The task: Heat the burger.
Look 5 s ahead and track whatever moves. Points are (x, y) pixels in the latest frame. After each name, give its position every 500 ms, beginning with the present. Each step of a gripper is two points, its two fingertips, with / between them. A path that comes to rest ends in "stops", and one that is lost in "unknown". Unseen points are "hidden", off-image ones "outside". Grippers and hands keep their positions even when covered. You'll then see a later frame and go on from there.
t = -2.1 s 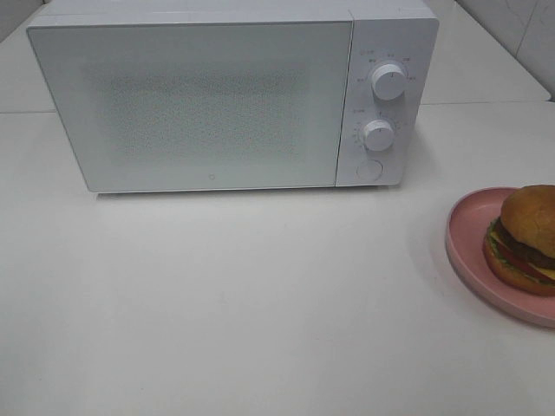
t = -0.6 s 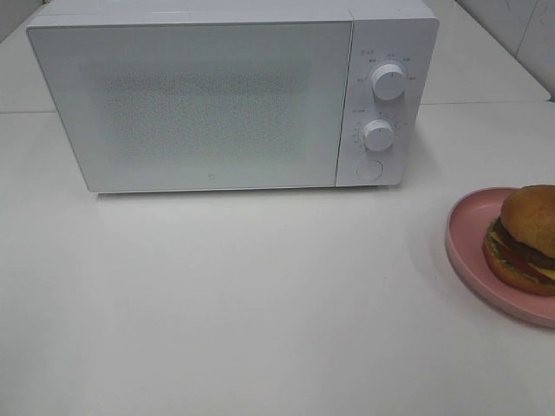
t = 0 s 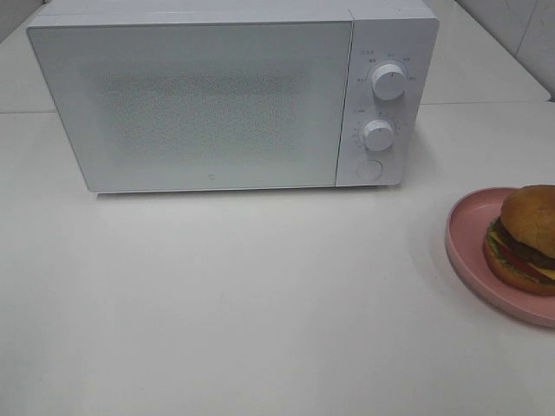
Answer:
right gripper: outside outside outside outside outside (498, 101)/(499, 93) (431, 125)/(433, 118) (378, 166)/(380, 159) (375, 183)/(377, 177) (377, 185)/(380, 179) (376, 153)/(379, 147)

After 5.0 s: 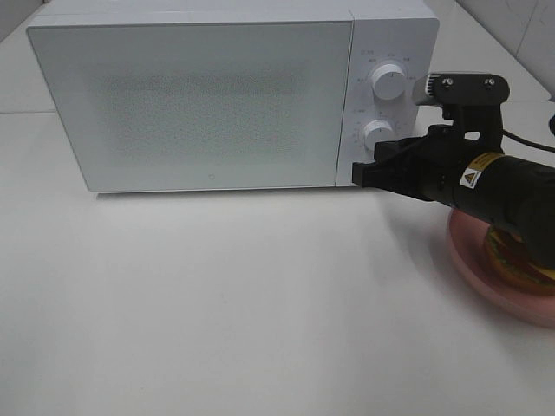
white microwave door: (203, 109) (203, 109) (203, 109) (203, 109) (203, 109) (203, 109) (203, 110) (202, 112) (202, 113) (181, 146) (148, 179)
right gripper: (376, 153)/(379, 147) (370, 147)/(373, 151) (366, 148)/(369, 154) (362, 166)/(365, 172) (362, 166)/(364, 172) (361, 162)/(363, 168) (360, 165)/(362, 171) (360, 166)/(362, 172) (361, 167)/(362, 173) (361, 167)/(362, 173) (352, 164)/(354, 169)

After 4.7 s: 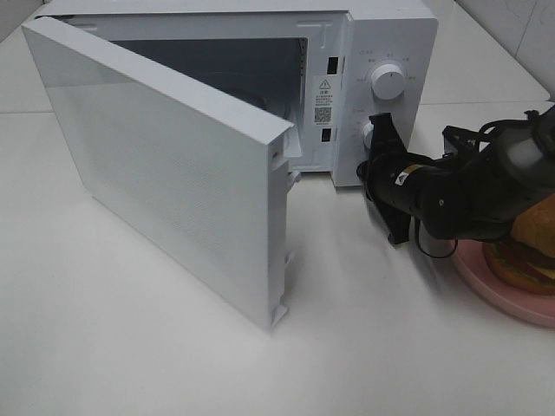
white microwave door: (166, 168) (136, 185) (106, 203) stops
right gripper: (361, 167)/(362, 173) (346, 162)/(349, 167) (332, 157)/(336, 160) (320, 162)/(323, 156) (348, 177)/(351, 172) (384, 188)/(390, 184) (381, 204)/(411, 194) (383, 222)/(447, 200) (408, 251)/(472, 224) (405, 275)/(465, 248) (402, 284)/(463, 257)

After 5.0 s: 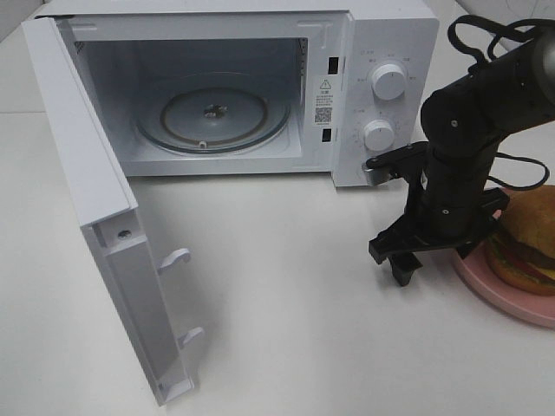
pink plate: (532, 257) (524, 247) (516, 237) (514, 230) (522, 228) (510, 232) (464, 235) (386, 237) (332, 238) (304, 236) (281, 223)
burger: (533, 240) (528, 229) (522, 219) (521, 212) (529, 211) (521, 213) (477, 210) (398, 209) (335, 210) (306, 207) (283, 193)
right gripper: (402, 284)/(463, 257) (418, 275)/(460, 254) (434, 265)/(456, 251) (452, 260)/(462, 250) (477, 262)/(484, 252) (479, 273)/(483, 261) (454, 286)/(457, 272) (410, 292)/(411, 277) (378, 289)/(376, 274) (359, 284)/(356, 269) (340, 268)/(337, 253)

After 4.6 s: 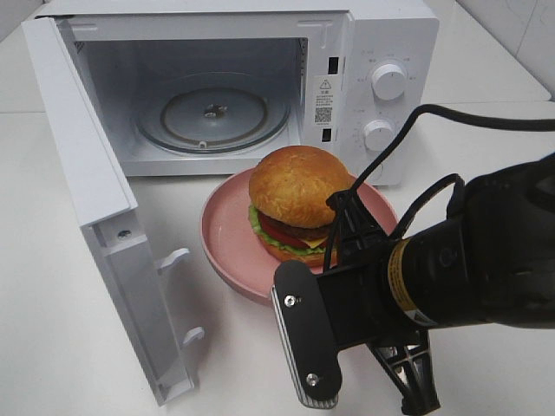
pink plate: (299, 236) (277, 220) (254, 205) (231, 193) (209, 166) (196, 145) (205, 127) (217, 117) (229, 119) stops
burger: (301, 206) (278, 190) (255, 173) (231, 160) (208, 134) (193, 118) (204, 102) (219, 93) (233, 94) stops
right gripper: (356, 283)/(353, 268) (336, 265)/(333, 250) (317, 246)/(313, 232) (295, 231)/(291, 218) (263, 200)/(259, 188) (239, 175)/(236, 164) (236, 158)/(235, 147) (233, 149)/(234, 139) (230, 155)/(236, 146) (230, 166)/(258, 154) (236, 172)/(284, 138)

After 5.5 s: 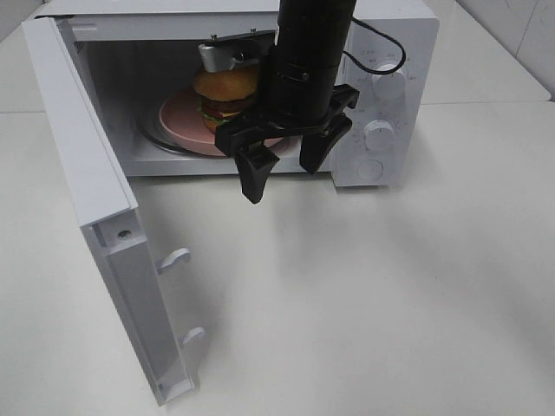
right gripper: (254, 202)/(310, 172) (313, 185)/(369, 155) (461, 149)/(524, 127) outside outside outside outside outside outside outside outside

